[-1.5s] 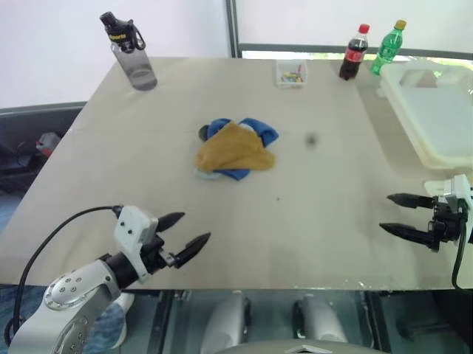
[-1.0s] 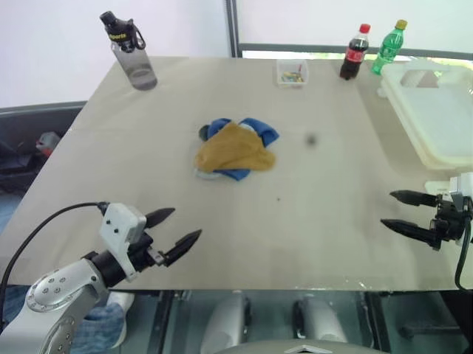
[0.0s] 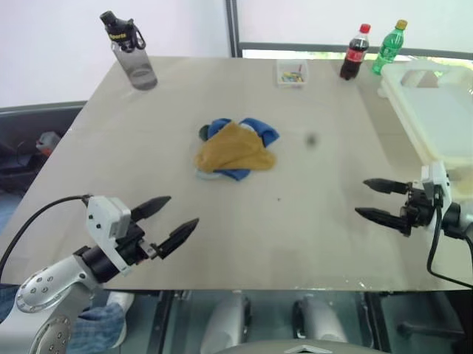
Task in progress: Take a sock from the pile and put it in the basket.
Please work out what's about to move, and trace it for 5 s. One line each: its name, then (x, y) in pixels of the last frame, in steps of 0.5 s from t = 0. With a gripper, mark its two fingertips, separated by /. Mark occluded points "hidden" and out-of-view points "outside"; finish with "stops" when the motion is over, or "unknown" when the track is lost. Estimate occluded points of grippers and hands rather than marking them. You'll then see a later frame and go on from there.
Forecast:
mustard yellow sock: (231, 148) (226, 148) (220, 148) (215, 148) (214, 149) (214, 149) (223, 152) (251, 169) (286, 188) (309, 203) (308, 205)
mustard yellow sock: (236, 155) (231, 156) (226, 156) (221, 157) (220, 157) (220, 158) (223, 157) (227, 156) (233, 155) stops
left gripper: (171, 197)/(199, 218) (165, 196)/(194, 217) (159, 196)/(189, 216) (158, 196)/(188, 216) (159, 198)/(190, 217) (161, 199)/(191, 218) (163, 200)/(193, 219) (167, 202)/(196, 222) (176, 203)/(202, 226) (189, 207)/(211, 234) (192, 208)/(211, 236)
right gripper: (363, 181)/(355, 209) (307, 162)/(297, 185) (251, 142)/(239, 161) (239, 138)/(230, 149) (238, 143)/(233, 149) (238, 147)/(236, 150) (252, 153)/(249, 155) (283, 170)/(281, 173) (316, 195)/(315, 197) (340, 208)/(337, 212) (346, 189)/(339, 199)

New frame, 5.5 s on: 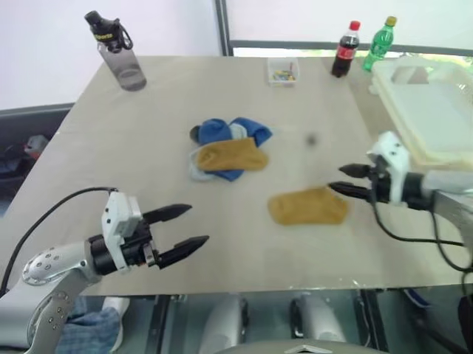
mustard yellow sock: (231, 156) (231, 156) (225, 156) (229, 154) (277, 166) (288, 170) (290, 170) (290, 168) (293, 164) (302, 174) (310, 200)
left gripper: (192, 206)/(209, 236) (166, 180)/(193, 204) (165, 183)/(191, 206) (167, 184)/(194, 206) (187, 181)/(211, 205) (243, 168)/(263, 184) (255, 173)/(265, 176) (262, 175)/(265, 176) (268, 170)/(270, 173) (265, 175)/(266, 177) (273, 204)/(275, 206)
right gripper: (338, 169)/(327, 185) (278, 148)/(265, 159) (252, 161)/(250, 164) (259, 154)/(257, 156) (306, 167)/(304, 170) (317, 173)/(314, 175) (319, 172)/(316, 174) (317, 171)/(315, 173) (318, 167)/(316, 169) (334, 178)/(332, 180) (343, 199)/(341, 201)

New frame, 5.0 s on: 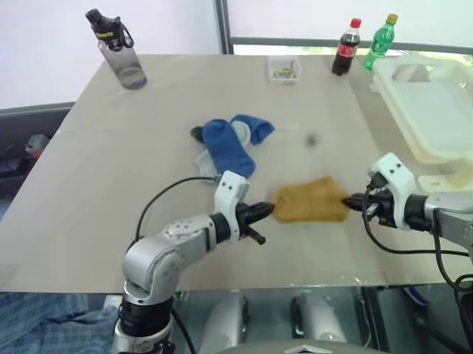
mustard yellow sock: (309, 206) (310, 206) (313, 206) (312, 206) (312, 206) (312, 207) (315, 209) (316, 210) (316, 210) (321, 208) (323, 208)
mustard yellow sock: (310, 200) (312, 204) (313, 206) (313, 206) (313, 206) (313, 207) (315, 209) (316, 210) (316, 210) (320, 207) (322, 207)
left gripper: (273, 204)/(275, 206) (276, 213)/(278, 215) (277, 216)/(279, 218) (277, 215)/(283, 220) (268, 209)/(292, 220) (261, 204)/(282, 210) (283, 199)/(287, 202) (295, 202)/(299, 205) (305, 204)/(307, 206) (316, 200)/(318, 202) (324, 196)/(326, 198)
right gripper: (343, 199)/(341, 201) (342, 204)/(341, 205) (356, 197)/(340, 214) (337, 185)/(319, 203) (337, 185)/(315, 200) (323, 191)/(303, 208) (321, 190)/(302, 207) (319, 189)/(301, 208) (318, 189)/(299, 208) (320, 188)/(305, 209) (328, 188)/(313, 215)

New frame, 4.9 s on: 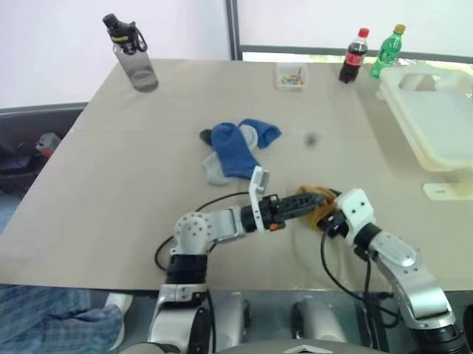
mustard yellow sock: (322, 208) (325, 209) (326, 210) (325, 214) (326, 215) (325, 216) (325, 215) (326, 214) (352, 177) (406, 126) (441, 117)
mustard yellow sock: (321, 206) (324, 208) (325, 209) (325, 212) (326, 214) (326, 214) (326, 214) (326, 212) (352, 175) (407, 124) (442, 115)
left gripper: (324, 196)/(325, 198) (326, 195)/(327, 197) (328, 198)/(330, 200) (332, 210)/(334, 212) (325, 213)/(328, 218) (295, 198)/(304, 215) (271, 187)/(285, 214) (268, 182)/(281, 211) (271, 166)/(286, 196) (275, 152)/(292, 181) (277, 146)/(295, 174)
right gripper: (327, 189)/(311, 215) (334, 187)/(321, 218) (364, 201)/(343, 220) (342, 195)/(326, 209) (336, 201)/(321, 212) (333, 206)/(321, 215) (330, 211)/(323, 217) (329, 211)/(324, 215) (354, 175)/(349, 178) (408, 126)/(404, 129) (441, 117)/(437, 120)

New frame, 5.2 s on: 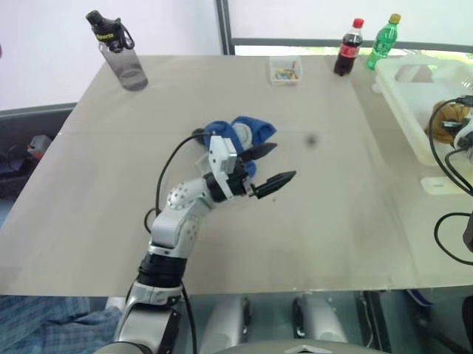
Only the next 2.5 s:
left gripper: (278, 144)/(296, 172) (279, 144)/(298, 171) (279, 144)/(297, 172) (274, 147)/(293, 175) (256, 157)/(274, 184) (236, 167)/(256, 193)
right gripper: (446, 122)/(442, 125) (445, 119)/(441, 126) (444, 116)/(439, 125) (418, 125)/(403, 135) (371, 169)/(352, 190) (364, 187)/(349, 212)

